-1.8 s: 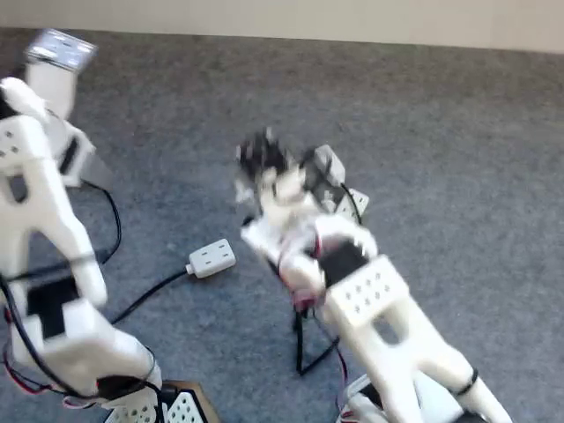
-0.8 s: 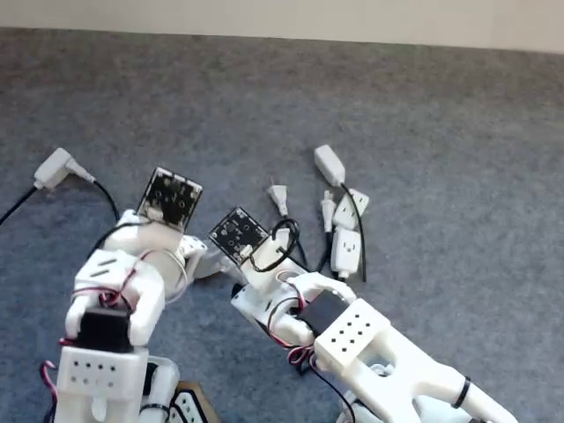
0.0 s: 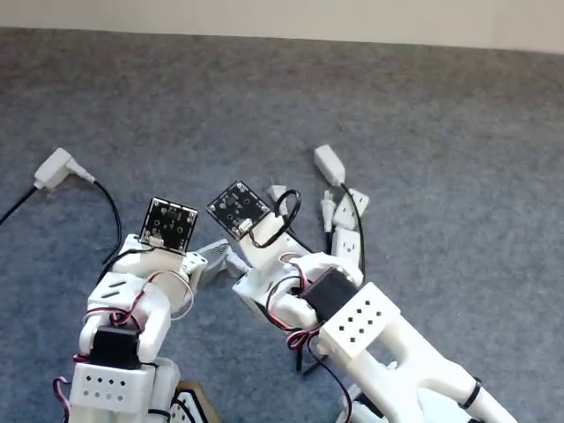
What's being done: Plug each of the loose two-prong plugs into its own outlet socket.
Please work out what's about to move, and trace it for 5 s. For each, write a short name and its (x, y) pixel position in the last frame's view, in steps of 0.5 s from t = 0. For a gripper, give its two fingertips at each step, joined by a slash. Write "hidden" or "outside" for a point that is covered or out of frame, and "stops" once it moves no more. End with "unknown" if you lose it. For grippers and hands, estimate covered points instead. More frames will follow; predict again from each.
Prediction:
white two-prong plug with black cord: (237, 265) (239, 264) (244, 259) (248, 254) (252, 274) (255, 292) hidden hidden hidden hidden (229, 281)
left gripper: (227, 241)/(227, 256) (228, 241)/(229, 255) (232, 251)/(231, 262) (212, 244)/(209, 256) (160, 209)/(157, 221) (113, 178)/(111, 187) (96, 166)/(95, 174) (93, 165)/(91, 173) (91, 166)/(89, 174) (91, 172)/(89, 180) (119, 184)/(115, 193)
right gripper: (234, 272)/(246, 261) (235, 271)/(247, 260) (241, 266)/(252, 255) (244, 261)/(256, 250) (249, 281)/(260, 269) (252, 298)/(263, 286) (247, 290)/(258, 278) (243, 287)/(253, 275) (240, 288)/(250, 275) (233, 287)/(243, 275) (226, 288)/(237, 275)

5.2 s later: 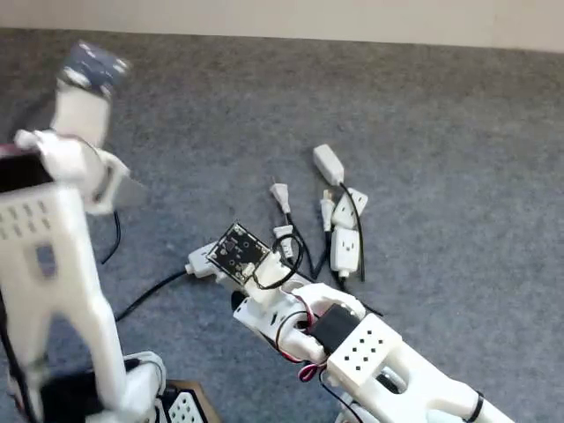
white two-prong plug with black cord: (228, 281) (220, 286) (228, 281) (238, 271) (238, 270) (240, 276) hidden (241, 263) (248, 283) (245, 284) (251, 263)
left gripper: (146, 189)/(142, 200) (209, 232)/(204, 251) (226, 261)/(222, 276) (230, 262)/(226, 272) (229, 270)/(226, 280) (224, 254)/(222, 265) (218, 262)/(215, 272) (237, 278)/(234, 288) (211, 241)/(209, 256) (234, 265)/(231, 275) (198, 247)/(194, 260)
right gripper: (226, 288)/(236, 276) (218, 293)/(228, 281) (225, 288)/(236, 276) (235, 278)/(246, 265) (235, 277)/(246, 265) (237, 283)/(248, 271) (233, 281)/(243, 269) (237, 271)/(248, 258) (246, 290)/(256, 278) (242, 291)/(253, 278) (248, 271)/(259, 258)

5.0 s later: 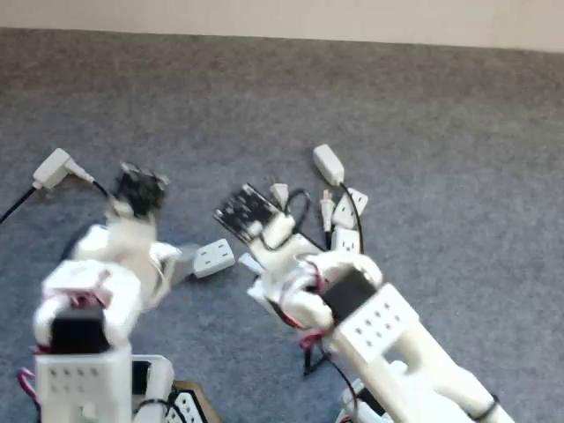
white two-prong plug with black cord: (251, 263) hidden hidden hidden hidden hidden (255, 291) hidden hidden hidden hidden
left gripper: (198, 247)/(194, 260) (94, 182)/(90, 191) (0, 194)/(0, 201) (7, 201)/(0, 207) (6, 203)/(0, 210) (6, 203)/(0, 210) (10, 205)/(4, 211) (13, 207)/(7, 213) stops
right gripper: (248, 271)/(259, 258) (214, 245)/(227, 234) (217, 249)/(229, 239) (218, 255)/(230, 244) (211, 264)/(224, 254) (230, 272)/(242, 262) (248, 294)/(259, 282) (252, 299)/(263, 286) (251, 296)/(262, 283) (250, 292)/(260, 279) (262, 268)/(274, 256)

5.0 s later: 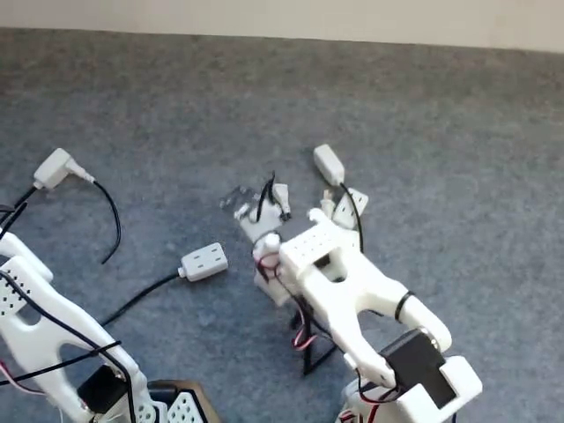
left gripper: (14, 208)/(8, 214) (12, 205)/(6, 211) (12, 205)/(6, 211) (12, 205)/(6, 211) (12, 205)/(6, 211) (12, 205)/(6, 211) (10, 207)/(4, 214) (6, 210)/(1, 216) (41, 191)/(36, 198) (127, 203)/(120, 213) (200, 248)/(195, 260)
right gripper: (262, 268)/(274, 256) (243, 274)/(255, 262) (234, 287)/(245, 275) (237, 288)/(247, 276) (233, 286)/(243, 274) (232, 286)/(242, 273) (234, 287)/(244, 275) (235, 286)/(246, 273) (234, 286)/(244, 273) (233, 286)/(244, 274) (229, 289)/(240, 277)

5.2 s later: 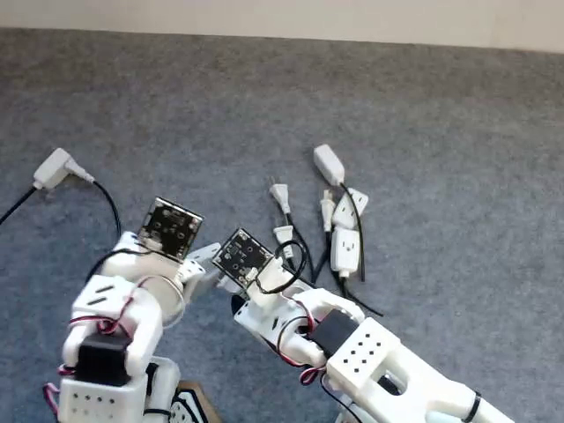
white two-prong plug with black cord: (229, 285) (237, 271) (240, 272) (244, 273) hidden hidden hidden hidden hidden hidden hidden
left gripper: (221, 267)/(217, 279) (228, 257)/(225, 268) (234, 261)/(230, 272) (240, 265)/(236, 276) (243, 271)/(238, 279) (136, 199)/(130, 211) outside outside outside outside outside
right gripper: (227, 292)/(237, 279) (234, 278)/(245, 265) (237, 279)/(248, 266) (240, 280)/(252, 267) (241, 278)/(253, 266) (228, 256)/(234, 241) (224, 256)/(227, 240) (220, 255)/(221, 239) (219, 252)/(219, 236) (219, 249)/(219, 234) (219, 254)/(219, 239)

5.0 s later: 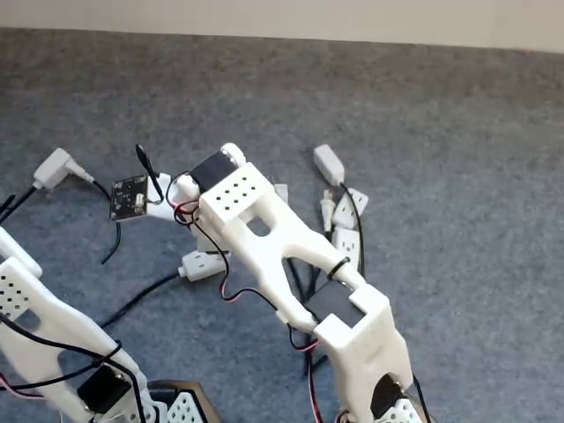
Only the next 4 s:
left gripper: outside outside outside outside outside (35, 189)/(30, 199) (108, 183)/(101, 190) (169, 236)/(161, 243) (206, 267)/(198, 272)
right gripper: (219, 254)/(219, 239) (218, 255)/(217, 240) (216, 257)/(215, 242) (213, 259)/(213, 244) (213, 261)/(214, 244) (210, 255)/(214, 233) (200, 216)/(214, 188) (302, 222)/(325, 205) (337, 293)/(363, 283)

